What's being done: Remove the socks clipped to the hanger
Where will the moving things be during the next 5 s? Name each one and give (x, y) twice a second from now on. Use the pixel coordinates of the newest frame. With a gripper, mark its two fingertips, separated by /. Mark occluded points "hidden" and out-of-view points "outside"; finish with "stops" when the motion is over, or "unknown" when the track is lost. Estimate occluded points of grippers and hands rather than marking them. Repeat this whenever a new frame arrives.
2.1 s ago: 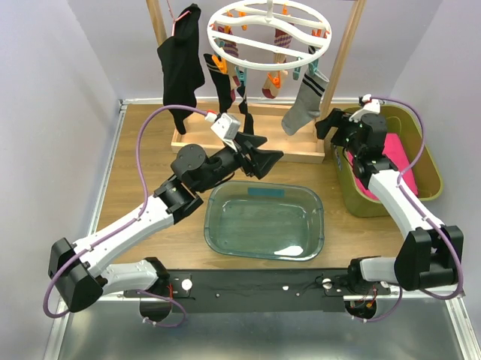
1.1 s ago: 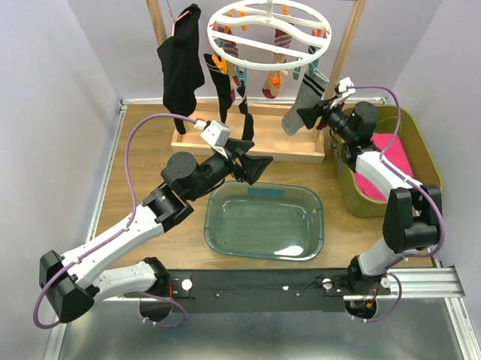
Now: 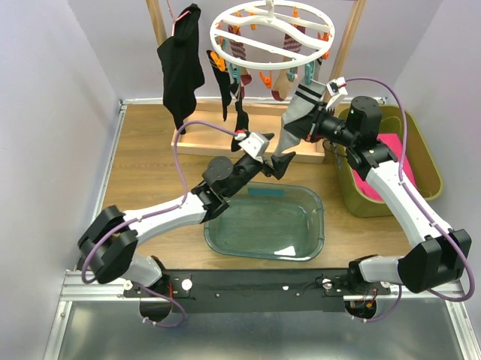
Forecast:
grey striped sock: (298, 114) (292, 119) (288, 121) (290, 121) (268, 172) (256, 206) (250, 216) stops
black striped sock: (240, 116) (239, 115) (237, 114) (233, 112) (234, 113) (234, 115) (235, 116) (236, 116) (234, 114) (238, 113) (259, 115)
robot's left gripper: (275, 135)/(295, 151) (291, 133)/(291, 133) (285, 133)/(285, 133) (285, 138)/(285, 138) (274, 162)/(274, 162) (264, 197)/(267, 199) (247, 190)/(264, 199) (222, 132)/(246, 134) (227, 114)/(251, 117) (236, 108)/(236, 108) (268, 126)/(268, 126)
robot's right gripper: (285, 126)/(285, 126) (283, 124)/(290, 123) (288, 86)/(306, 81) (289, 76)/(302, 71) (294, 72)/(296, 71) (294, 76)/(297, 75) (293, 78)/(297, 77) (294, 77)/(298, 76) (295, 88)/(307, 86) (301, 109)/(316, 106) (272, 124)/(286, 118)

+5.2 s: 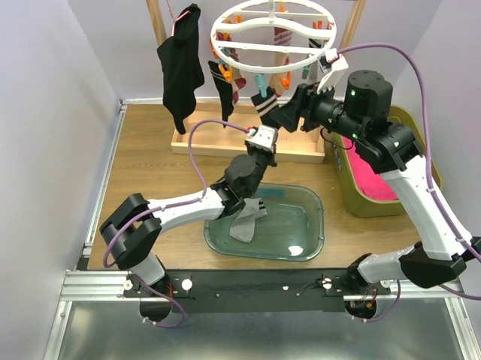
black striped sock: (268, 116) (290, 123) (294, 125) (295, 125) (286, 171) (276, 223) (274, 233) stops
black striped sock: (223, 90) (237, 108) (236, 108) (235, 106) (238, 110) (241, 115) (241, 120) (243, 114) (242, 114) (249, 118) (260, 120)
beige and maroon sock: (233, 67) (213, 81) (217, 77) (217, 77) (219, 81) (222, 86) (214, 90) (221, 83) (221, 81) (224, 85) (228, 93)
beige and maroon sock: (280, 58) (248, 48) (258, 50) (257, 54) (256, 56) (257, 58) (244, 62) (254, 55) (255, 52) (257, 55) (258, 64)
grey striped sock: (313, 69) (292, 57) (297, 55) (299, 55) (299, 57) (300, 60) (286, 61) (295, 56) (291, 55) (293, 56) (296, 58)
large black garment: (181, 66) (181, 66) (181, 66) (181, 66) (180, 67) (180, 68) (177, 77) (180, 70) stops
robot's left gripper: (274, 134)/(274, 134) (292, 143)/(292, 143) (293, 145)/(293, 145) (292, 144)/(292, 144) (284, 159)/(284, 159) (279, 206)/(288, 215) (257, 171)/(278, 184) (221, 120)/(245, 124) (225, 93)/(248, 103) (237, 98)/(238, 98) (259, 109)/(259, 109)
robot's right gripper: (272, 113)/(287, 108) (268, 99)/(289, 96) (267, 94)/(290, 91) (269, 86)/(285, 84) (276, 79)/(280, 79) (281, 88)/(286, 88) (286, 96)/(291, 95) (284, 85)/(289, 84) (284, 87)/(288, 86) (281, 90)/(287, 88) (293, 100)/(315, 99)

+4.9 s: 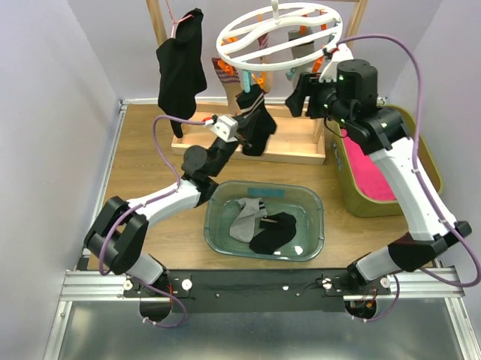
black striped sock: (257, 121) (269, 120) (273, 125) (274, 127) (270, 118) (264, 107) (253, 115) (249, 112) (252, 113) (262, 119) (262, 121)
beige and maroon sock: (230, 90) (224, 103) (229, 104) (227, 104) (223, 100) (223, 94) (229, 97) stops
beige and maroon sock: (264, 58) (241, 79) (245, 79) (239, 77) (241, 70) (252, 64) (251, 65) (247, 67) stops
grey striped sock: (302, 58) (279, 59) (278, 61) (277, 61) (284, 58) (298, 52) (295, 54) (291, 54) stops
robot's left gripper: (257, 108)/(257, 108) (271, 113)/(271, 113) (282, 113)/(282, 113) (288, 121)/(288, 121) (259, 90)/(278, 104) (260, 74)/(278, 83) (249, 73)/(268, 82) (238, 75)/(256, 84) (213, 71)/(237, 79) (234, 80)/(254, 94) (243, 72)/(258, 87)
robot's right gripper: (288, 100)/(309, 99) (288, 107)/(310, 104) (279, 163)/(297, 153) (270, 148)/(274, 143) (274, 148)/(274, 148) (276, 150)/(276, 150) (259, 140)/(277, 126) (248, 118)/(250, 117) (256, 119)/(256, 119) (262, 127)/(262, 127) (264, 135)/(264, 135)

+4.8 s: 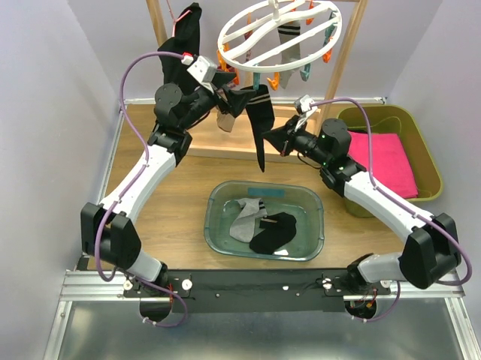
black striped sock: (260, 121) (263, 122) (259, 122) (271, 175) (271, 204) stops
beige and maroon sock: (228, 99) (229, 100) (228, 98) (228, 104) (234, 112) (232, 111) (233, 111) (231, 111) (228, 115) (229, 120) (231, 124)
beige and maroon sock: (248, 67) (247, 68) (243, 72) (238, 76) (233, 81) (232, 81) (232, 81) (231, 81) (229, 79) (232, 76) (232, 76)
grey striped sock: (289, 54) (289, 57) (289, 61) (279, 64) (275, 69) (271, 66) (275, 67) (269, 68) (271, 68) (266, 64) (266, 63)
robot's left gripper: (237, 74)/(255, 90) (249, 71)/(263, 83) (258, 70)/(263, 74) (271, 74)/(274, 76) (289, 75)/(293, 77) (288, 76)/(292, 78) (289, 75)/(293, 77) (289, 75)/(293, 77) (279, 90)/(290, 96) (226, 93)/(238, 98) (216, 80)/(228, 84)
robot's right gripper: (263, 134)/(263, 134) (266, 136)/(266, 136) (269, 142)/(269, 142) (274, 156)/(274, 156) (280, 192)/(286, 189) (262, 158)/(278, 147) (235, 127)/(249, 116) (220, 125)/(223, 123) (225, 131)/(225, 131) (231, 139)/(231, 139) (235, 151)/(235, 151)

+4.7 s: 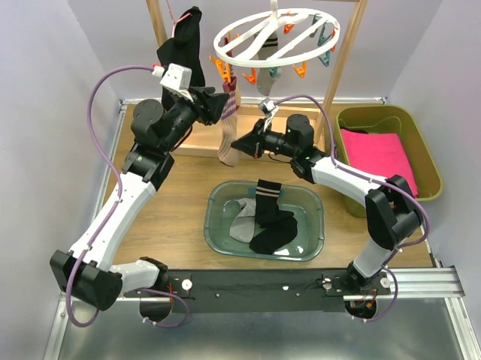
white round clip hanger: (277, 39) (278, 39) (279, 38) (282, 39) (273, 40) (266, 44) (265, 47) (265, 50) (267, 49) (277, 41) (277, 38)
beige and maroon sock: (229, 122) (231, 125) (233, 129) (236, 134) (263, 187) (279, 203) (274, 219) stops
beige and maroon sock: (233, 75) (232, 77) (231, 78) (235, 78) (236, 83) (210, 95) (216, 100) (210, 101) (214, 106) (207, 120) (206, 130)
grey striped sock: (268, 63) (265, 63) (263, 64) (271, 71) (260, 67) (236, 77) hidden hidden hidden hidden (225, 79)
robot's left gripper: (215, 88)/(228, 93) (217, 72)/(229, 75) (225, 66)/(234, 67) (234, 65)/(234, 65) (239, 65)/(239, 65) (256, 72)/(256, 72) (266, 77)/(266, 77) (271, 80)/(271, 80) (272, 81)/(272, 81) (263, 82)/(281, 91) (231, 95)/(254, 116)
robot's right gripper: (232, 144)/(232, 144) (235, 151)/(235, 151) (236, 152)/(236, 152) (241, 159)/(241, 159) (268, 182)/(268, 182) (279, 202)/(286, 197) (258, 172)/(275, 162) (221, 135)/(234, 120) (204, 115)/(214, 101) (191, 124)/(191, 124) (198, 140)/(198, 140)

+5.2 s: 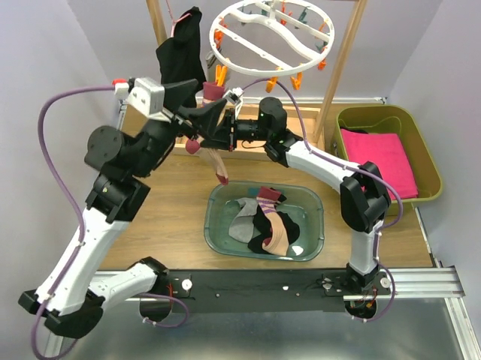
white round clip hanger: (271, 38) (274, 38) (275, 38) (277, 36) (273, 38) (268, 43) (268, 48) (268, 49) (268, 49) (268, 49) (272, 39)
beige and maroon sock: (208, 132) (215, 136) (219, 139) (218, 142) (235, 171) (252, 199) (254, 220) stops
grey striped sock: (212, 79) (219, 87) (214, 95) (228, 93) (219, 92) (215, 106) (217, 110) (216, 112) (218, 113) (218, 115) (220, 118)
robot's left gripper: (202, 81)/(228, 98) (207, 74)/(225, 81) (218, 73)/(235, 78) (229, 77)/(237, 79) (235, 74)/(238, 75) (240, 79)/(243, 81) (257, 88)/(260, 90) (260, 89)/(263, 91) (261, 90)/(265, 92) (262, 91)/(265, 93) (250, 89)/(266, 99)
robot's right gripper: (200, 145)/(200, 145) (210, 154)/(210, 154) (212, 157)/(212, 157) (212, 158)/(212, 158) (223, 173)/(223, 173) (246, 191)/(246, 191) (258, 209)/(267, 201) (237, 172)/(251, 160) (211, 135)/(226, 122) (209, 124)/(211, 122) (209, 127)/(209, 127)

